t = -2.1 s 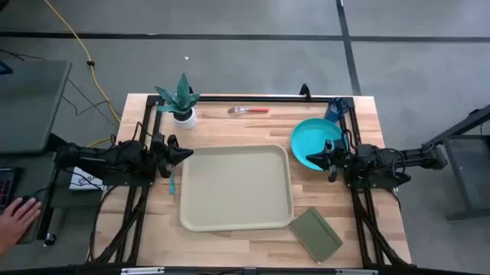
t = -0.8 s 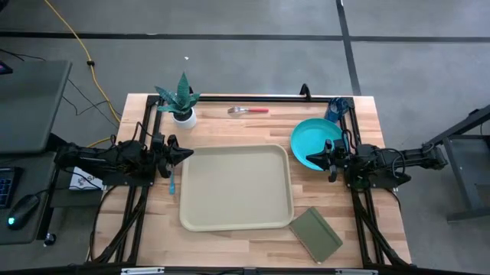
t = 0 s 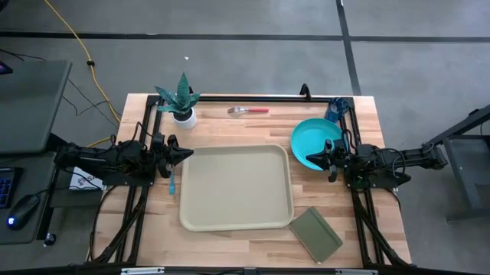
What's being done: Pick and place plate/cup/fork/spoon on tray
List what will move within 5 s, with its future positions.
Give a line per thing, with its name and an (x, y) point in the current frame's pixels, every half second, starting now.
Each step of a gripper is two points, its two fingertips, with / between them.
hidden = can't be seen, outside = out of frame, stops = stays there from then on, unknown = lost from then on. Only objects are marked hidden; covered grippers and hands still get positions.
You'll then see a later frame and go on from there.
robot's right gripper: (306, 158)/(306, 158) (306, 158)/(306, 158) (311, 142)/(311, 142) (333, 105)/(333, 105) (321, 103)/(334, 102) (323, 105)/(336, 103) (321, 108)/(331, 107) (327, 105)/(327, 105) (300, 103)/(300, 103) (274, 167)/(274, 167) (268, 165)/(268, 165)

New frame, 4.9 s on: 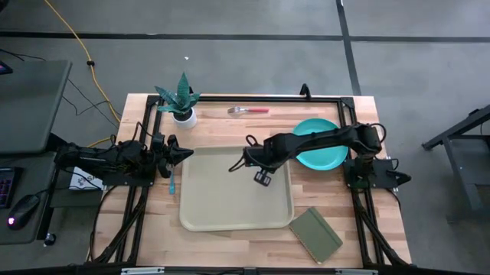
teal plate: (319, 144) (319, 144) (319, 144) (319, 144) (319, 144) (319, 144) (319, 144) (318, 144) (315, 144) (312, 144) (305, 146)
robot's right gripper: (268, 165)/(268, 165) (269, 167)/(269, 167) (265, 168)/(266, 167) (261, 171)/(265, 163) (295, 150)/(304, 142) (318, 167)/(328, 170) (322, 166)/(331, 171) (323, 164)/(332, 170) (323, 165)/(331, 170) (326, 166)/(328, 168) (326, 164)/(327, 165)

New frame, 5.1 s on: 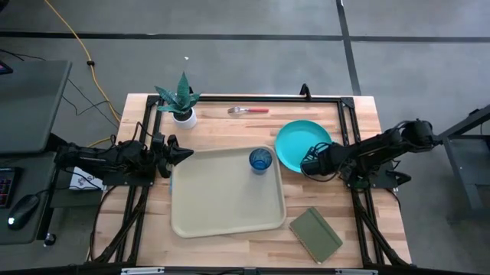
teal plate: (304, 147) (292, 134) (263, 109) (220, 168) (211, 199) (226, 201) (218, 197) (221, 196) (223, 196) (233, 196) (233, 196)
robot's right gripper: (326, 163)/(326, 163) (329, 144)/(329, 144) (291, 117)/(291, 117) (241, 142)/(241, 142) (240, 178)/(240, 178) (258, 191)/(258, 191) (248, 193)/(248, 193) (248, 193)/(249, 193) (250, 195)/(254, 195) (258, 191)/(266, 189) (268, 194)/(273, 191)

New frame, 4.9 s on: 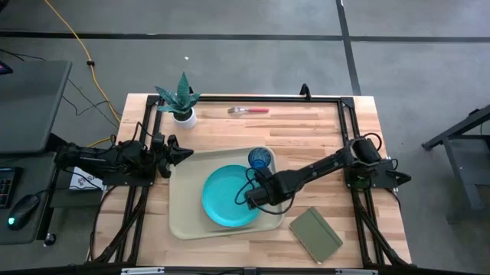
blue translucent cup: (259, 160) (259, 160) (259, 160) (259, 160) (259, 160) (259, 159) (262, 157) (275, 155) (279, 154) stops
teal plate: (233, 196) (233, 196) (228, 196) (226, 196) (226, 196) (226, 196) (229, 195) (241, 192) (245, 192) stops
beige tray: (225, 192) (225, 192) (225, 192) (225, 192) (225, 192) (225, 192) (229, 192) (241, 190) (244, 189) stops
robot's right gripper: (261, 194)/(267, 190) (268, 195)/(268, 195) (257, 192)/(257, 192) (257, 186)/(257, 185) (270, 189)/(270, 189) (272, 170)/(272, 170) (276, 167)/(276, 167) (293, 167)/(293, 167) (304, 161)/(304, 161) (300, 174)/(300, 174) (292, 170)/(292, 170)

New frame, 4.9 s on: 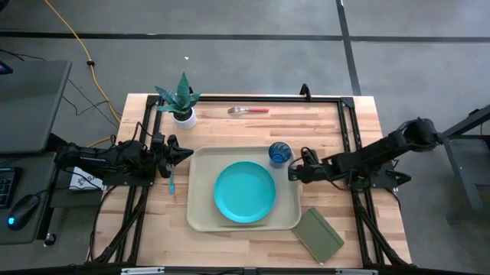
blue translucent cup: (279, 154) (284, 147) (289, 141) (292, 141) (292, 141) (292, 141) (293, 140) (294, 134) (296, 127) stops
teal plate: (245, 192) (253, 187) (261, 182) (263, 182) (263, 182) (263, 182) (263, 179) (263, 171) (266, 164) stops
beige tray: (244, 189) (252, 185) (259, 181) (262, 180) (262, 180) (262, 180) (261, 176) (261, 169) (264, 161) stops
robot's right gripper: (292, 171)/(292, 171) (293, 162)/(293, 162) (303, 155)/(303, 155) (303, 154)/(303, 154) (290, 202)/(290, 202) (272, 227)/(272, 227) (257, 220)/(257, 220) (252, 205)/(252, 205) (261, 200)/(261, 200) (293, 206)/(293, 206) (291, 189)/(291, 189)

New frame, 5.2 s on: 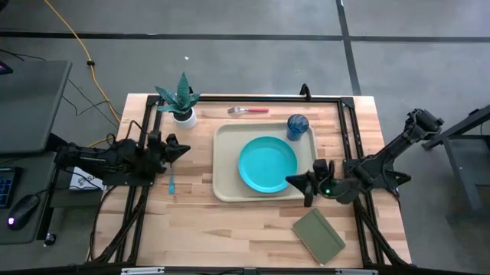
spoon with blue handle: (171, 172) (171, 172) (171, 172) (171, 172) (171, 172) (171, 172) (171, 172) (171, 172) (173, 173) (180, 170) (196, 165)
robot's left gripper: (189, 148)/(189, 148) (186, 142)/(186, 142) (185, 138)/(185, 139) (189, 137)/(188, 143) (169, 161)/(177, 166) (173, 165)/(183, 169) (168, 172)/(179, 173) (170, 177)/(181, 176) (182, 179)/(188, 178) (186, 178)/(187, 179) (192, 173)/(193, 173)
robot's right gripper: (286, 179)/(286, 179) (279, 169)/(279, 169) (279, 163)/(279, 163) (279, 160)/(279, 160) (279, 160)/(279, 160) (278, 162)/(278, 162) stops

